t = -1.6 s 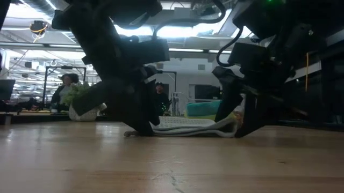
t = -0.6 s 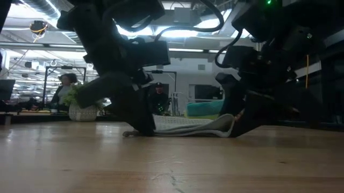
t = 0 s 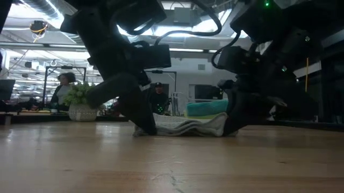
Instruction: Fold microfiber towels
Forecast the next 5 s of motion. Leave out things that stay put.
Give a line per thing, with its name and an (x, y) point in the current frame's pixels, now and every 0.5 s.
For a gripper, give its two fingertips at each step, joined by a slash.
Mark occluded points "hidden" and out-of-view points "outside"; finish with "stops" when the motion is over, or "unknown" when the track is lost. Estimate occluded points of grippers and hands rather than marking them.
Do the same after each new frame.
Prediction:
beige waffle-weave towel: (183, 125) (181, 116) (180, 107) (184, 118) (197, 124) (205, 128) (211, 131) stops
robot's left gripper: (148, 142)/(148, 142) (140, 117)/(140, 117) (148, 76)/(148, 76) (139, 117)/(138, 117) (141, 116)/(138, 113) (145, 114)/(141, 111) (154, 111)/(154, 109) (160, 100)/(162, 98) (163, 102)/(166, 100) stops
robot's right gripper: (221, 138)/(220, 138) (223, 120)/(223, 120) (214, 93)/(214, 93) (228, 108)/(228, 108) (247, 117)/(244, 117) (287, 124)/(272, 126) (309, 114)/(294, 114) (307, 110)/(294, 109) (293, 99)/(286, 102) (271, 89)/(266, 92) (258, 86)/(254, 88)

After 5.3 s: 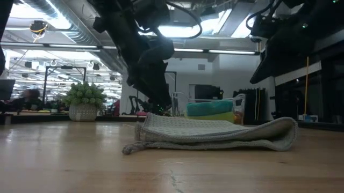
robot's right gripper: (252, 85)/(250, 85) (246, 81)/(246, 81) (241, 83)/(244, 84) (240, 83)/(241, 87) (231, 83)/(232, 87) (233, 89)/(233, 97) (232, 109)/(235, 118) (228, 124)/(231, 136) (221, 129)/(221, 142) (223, 137)/(223, 138) (223, 138)/(223, 139)

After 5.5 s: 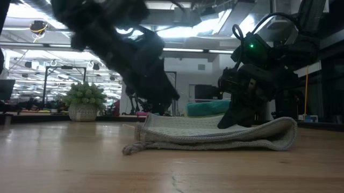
beige waffle-weave towel: (213, 132) (213, 133) (216, 133) (217, 135) (195, 133) (195, 133) (195, 133) (195, 133) (195, 133) (197, 133) (198, 133)
robot's left gripper: (171, 103)/(178, 99) (167, 110)/(176, 110) (163, 135)/(174, 137) (161, 133)/(172, 137) (158, 81)/(168, 85) (170, 55)/(179, 47) (175, 63)/(183, 50) (151, 116)/(159, 107) (149, 135)/(159, 125) stops

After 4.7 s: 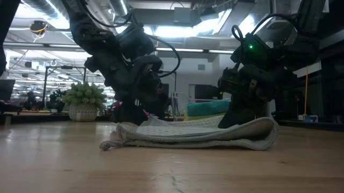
beige waffle-weave towel: (198, 133) (198, 133) (198, 133) (195, 132) (190, 131) (186, 126) (186, 121) (185, 117) (178, 122) (169, 124) (160, 130)
robot's left gripper: (148, 136)/(157, 124) (148, 137)/(157, 126) (149, 137)/(157, 130) (154, 133)/(154, 133) (155, 127)/(155, 127) (159, 120)/(159, 120) (174, 97)/(174, 97) (162, 92)/(162, 92) (154, 89)/(154, 89) (141, 84)/(141, 84) (102, 90)/(102, 90)
robot's right gripper: (224, 138)/(224, 139) (224, 138)/(224, 139) (224, 138)/(224, 139) (224, 138)/(224, 139) (219, 135)/(219, 135) (213, 104)/(212, 105) (213, 97)/(212, 97) (216, 86)/(215, 87) (222, 95)/(221, 95) (205, 115)/(203, 115) (223, 124)/(220, 124)

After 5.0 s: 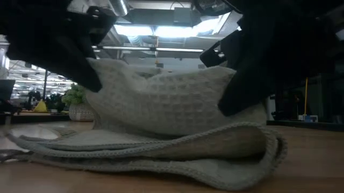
beige waffle-weave towel: (160, 130) (156, 137) (156, 141) (158, 144) (160, 148) (160, 151) (163, 153) (177, 142) (198, 131) stops
robot's left gripper: (102, 90)/(102, 90) (59, 134)/(59, 134) (42, 148)/(21, 155) (40, 97)/outside (96, 20)/outside (110, 141)/(89, 150) (126, 148)/(112, 157) (145, 140)/(142, 146) (170, 137)/(174, 140) (165, 61)/(165, 52) outside
robot's right gripper: (223, 124)/(220, 124) (246, 162)/(241, 161) (288, 178)/(255, 172) (332, 150)/(243, 149) (262, 50)/(213, 80) (229, 142)/(218, 140) (219, 121)/(211, 119) (212, 16)/(209, 25) (229, 31)/(227, 37) (236, 36)/(230, 40) (210, 66)/(203, 66)

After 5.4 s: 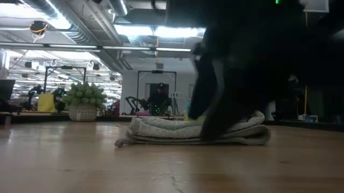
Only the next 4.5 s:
beige waffle-weave towel: (197, 131) (196, 131) (195, 130) (193, 129) (187, 127) (177, 124) (207, 107) (208, 83) (208, 69) (205, 91)
robot's left gripper: outside outside outside outside outside outside outside outside (141, 3)/outside (144, 13)/(144, 3)
robot's right gripper: (204, 145)/(193, 123) (211, 157)/(201, 129) (203, 151)/(193, 126) (200, 159)/(192, 142) (189, 153)/(186, 144) (181, 146)/(181, 143) (200, 108)/(200, 106) (204, 57)/(203, 56) (203, 67)/(203, 66) (204, 92)/(204, 91)

